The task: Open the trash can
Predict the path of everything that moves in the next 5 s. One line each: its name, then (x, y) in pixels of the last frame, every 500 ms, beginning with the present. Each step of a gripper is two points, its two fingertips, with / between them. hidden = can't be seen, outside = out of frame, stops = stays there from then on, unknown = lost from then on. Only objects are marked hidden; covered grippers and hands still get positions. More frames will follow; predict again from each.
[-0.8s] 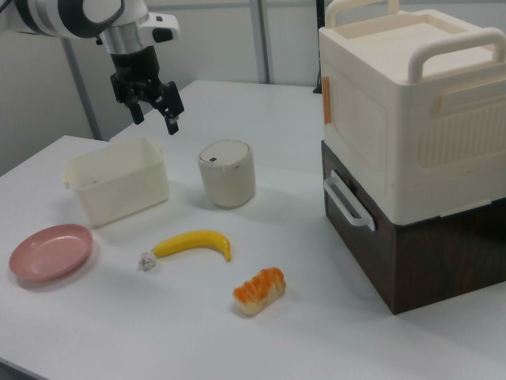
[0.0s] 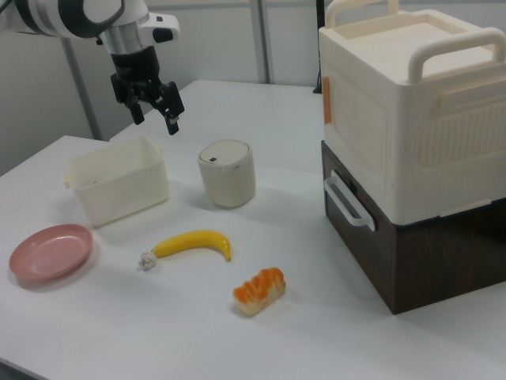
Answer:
gripper: (176, 132)/(145, 123) (176, 133)/(145, 124) (176, 134)/(145, 125) (176, 134)/(145, 125) (178, 139)/(148, 131) (182, 158)/(153, 150) (182, 166)/(170, 163) (199, 166)/(198, 165) (218, 164)/(216, 163) (236, 147)/(235, 146) (229, 146)/(228, 146)

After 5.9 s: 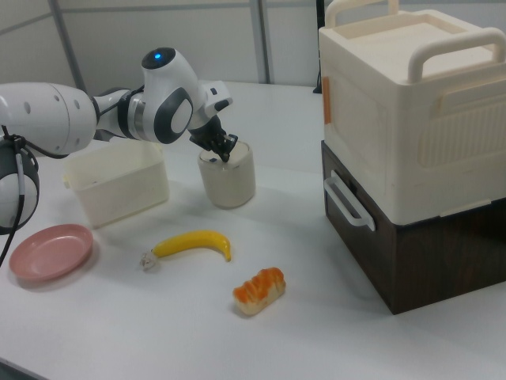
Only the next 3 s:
white trash can: (227, 174) (227, 170) (228, 165) stops
gripper: (230, 159)/(229, 159) (231, 159)/(229, 159) (230, 129)/(228, 129) (221, 135)/(217, 134) (198, 136)/(181, 132) (182, 135)/(149, 129) (178, 137)/(145, 130)

